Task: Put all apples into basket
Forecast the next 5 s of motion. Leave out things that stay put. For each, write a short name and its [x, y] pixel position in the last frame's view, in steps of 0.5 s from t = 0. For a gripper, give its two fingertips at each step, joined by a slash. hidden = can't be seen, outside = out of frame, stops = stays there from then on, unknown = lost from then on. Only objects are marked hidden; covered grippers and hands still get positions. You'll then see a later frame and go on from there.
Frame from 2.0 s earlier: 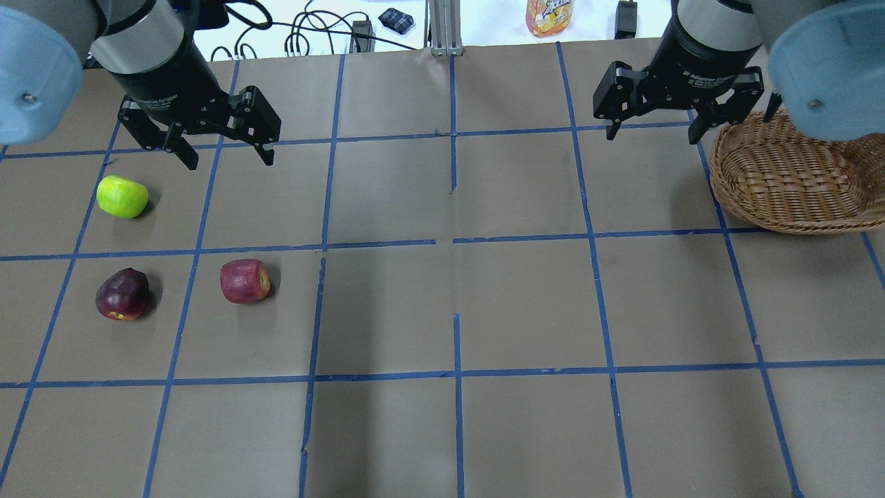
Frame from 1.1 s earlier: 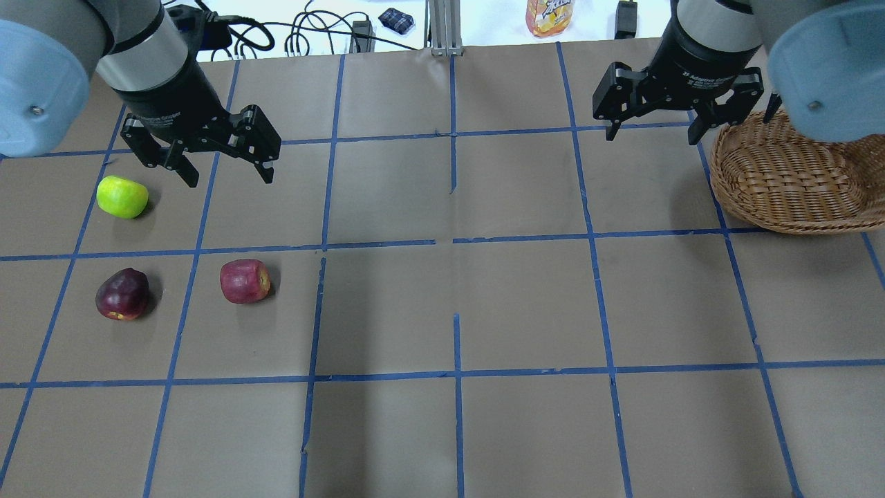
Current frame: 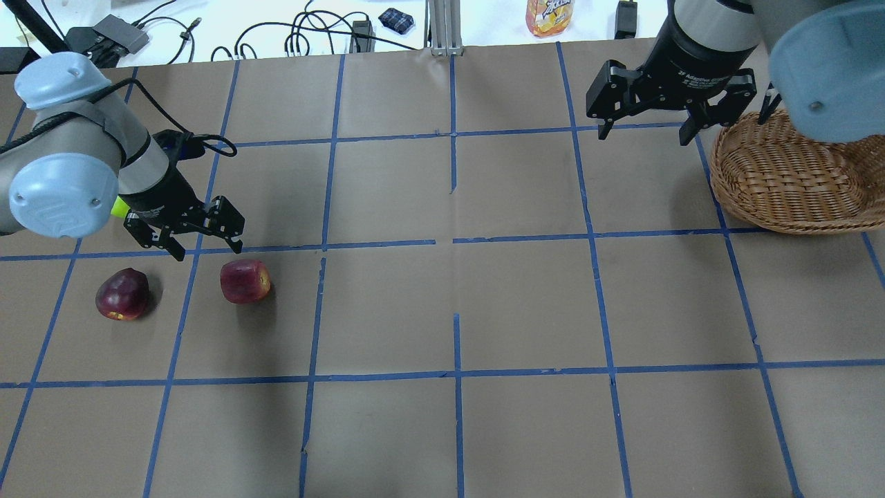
red apple: [245, 281] [245, 281] [246, 281] [249, 276] [318, 263] [421, 249] [441, 250] [454, 250] stops
robot's left gripper: [184, 254]/[237, 247] [205, 277]/[255, 269] [221, 286]/[269, 276] [227, 278]/[261, 271] [310, 259]/[345, 250] [414, 254]/[448, 239] [428, 254]/[470, 235] [338, 208]/[391, 196] [174, 215]/[229, 214] [84, 259]/[132, 258] [90, 277]/[135, 276]
robot's right gripper: [604, 133]/[678, 139] [604, 133]/[678, 139] [603, 133]/[678, 139] [603, 133]/[678, 139] [604, 134]/[678, 139] [604, 133]/[678, 139] [604, 134]/[678, 140] [599, 137]/[672, 143] [536, 152]/[602, 154] [449, 189]/[504, 188] [438, 228]/[488, 225]

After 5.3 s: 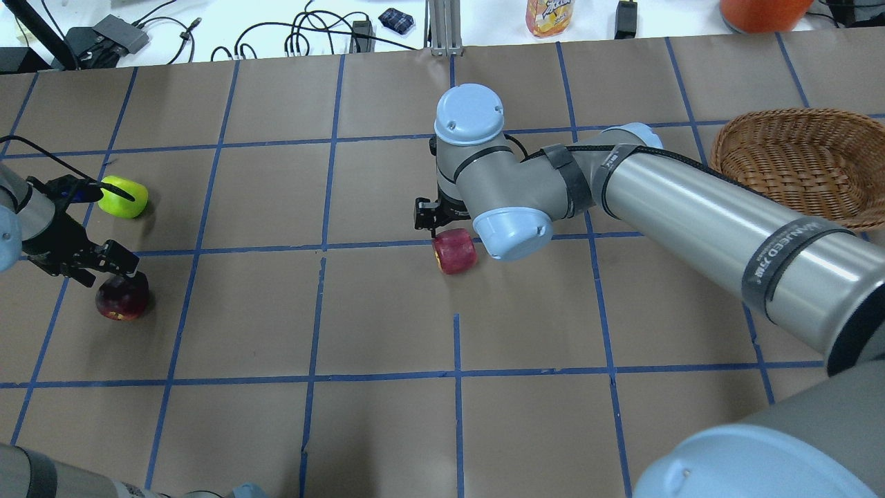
red apple: [454, 250] [458, 246] [463, 241] [545, 198] [673, 160] [763, 156] [815, 158] [852, 159] [856, 159] hidden [856, 159]
dark purple-red apple: [123, 295] [128, 280] [132, 266] [211, 241] [325, 230] [393, 232] [424, 231] [444, 231] stops
robot's left gripper: [104, 292]/[147, 291] [110, 296]/[151, 294] [106, 279]/[146, 278] [178, 237]/[219, 233] [337, 232]/[380, 224] [415, 239]/[457, 232] [407, 217]/[454, 208] [260, 173]/[309, 164] [123, 168]/[172, 166] [86, 178]/[130, 186] [79, 180]/[121, 191]
robot's right gripper: [434, 237]/[483, 234] [432, 250]/[480, 245] [437, 256]/[474, 251] [502, 200]/[539, 201] [683, 155]/[720, 151] [820, 155]/[852, 144] [843, 148]/[877, 135] [829, 149]/[866, 134] [726, 139]/[769, 126] [570, 162]/[622, 161] [456, 192]/[507, 199]

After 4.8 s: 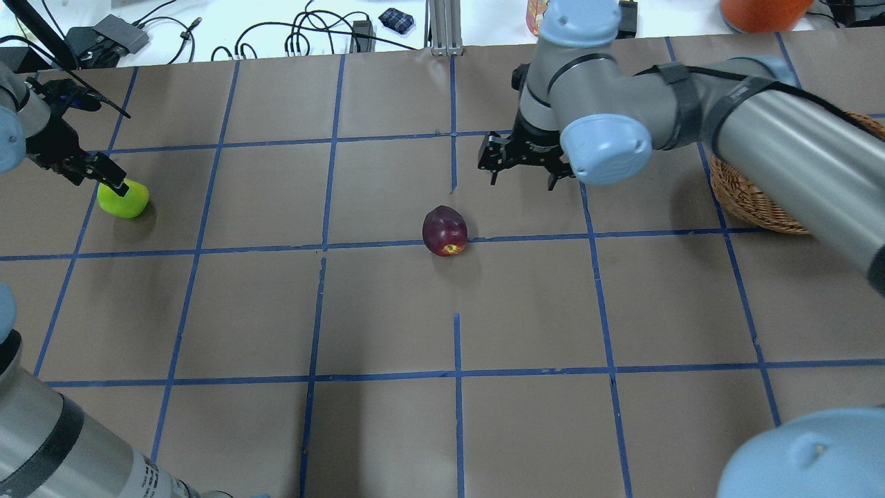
dark purple-red apple: [444, 231] [444, 231] [445, 231] [447, 231] [472, 203] [587, 168] [712, 148] [806, 151] [814, 165] [814, 177] [817, 185]
green apple: [122, 196] [122, 196] [122, 197] [124, 198] [123, 197] [146, 186] [220, 174] [358, 167] [433, 192] [448, 211] [447, 224]
robot's left gripper: [80, 180]/[122, 190] [81, 180]/[123, 191] [86, 190]/[126, 200] [101, 190]/[138, 198] [105, 189]/[142, 197] [106, 183]/[141, 190] [195, 160]/[232, 164] [337, 161]/[379, 152] [423, 195]/[466, 183] [425, 223]/[468, 210] [394, 189]/[442, 173]
robot's right gripper: [496, 180]/[549, 185] [428, 209]/[477, 216] [423, 229]/[471, 231] [427, 238]/[472, 238] [439, 216]/[482, 217] [552, 167]/[596, 166] [710, 153]/[751, 142] [803, 163]/[842, 151] [808, 170]/[851, 158] [793, 168]/[836, 155] [714, 170]/[765, 160]

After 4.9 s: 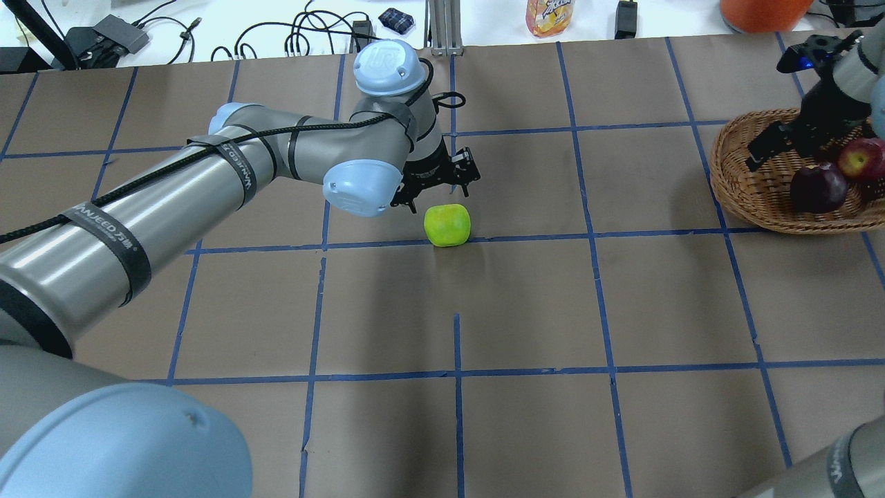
green apple: [447, 224] [452, 223] [452, 223] [452, 223] [454, 223] [456, 223] [459, 223] [467, 219] [496, 203] [572, 186] [679, 179]
robot's left gripper: [403, 195]/[451, 180] [316, 160]/[372, 148] [208, 163]/[277, 160] [191, 155]/[264, 152] [190, 143]/[264, 140] [189, 146]/[263, 142] [171, 152]/[247, 151] stops
robot's right gripper: [728, 167]/[778, 157] [601, 188]/[656, 187] [481, 204]/[533, 214] [429, 213]/[478, 224] [432, 215]/[480, 224] [438, 220]/[485, 228] [442, 228]/[488, 234] [447, 217]/[490, 223] [468, 204]/[510, 210] [585, 165]/[631, 166] [739, 157]/[783, 148]

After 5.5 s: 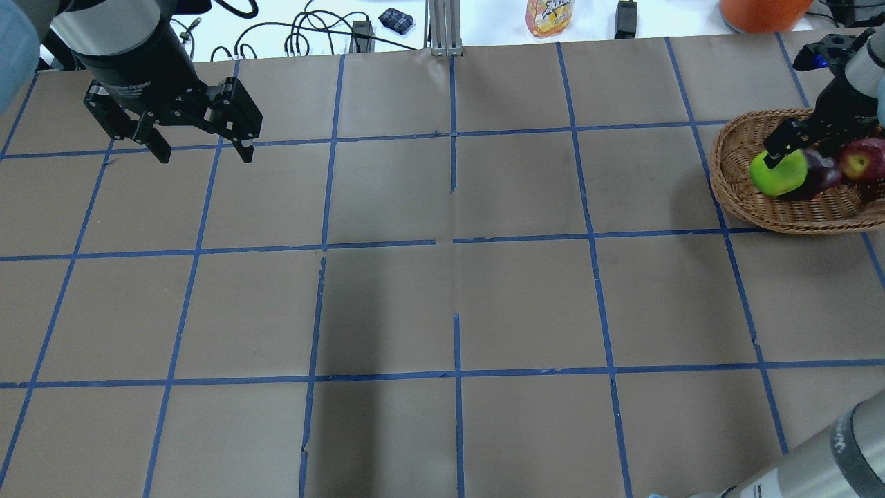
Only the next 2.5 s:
green apple: [779, 172] [771, 191] [761, 189] stops
robot's right gripper: [772, 163]/[819, 154] [785, 161]/[838, 152] [788, 157]/[856, 152] [653, 170]/[731, 178] [630, 155]/[708, 165] [628, 152]/[707, 160]

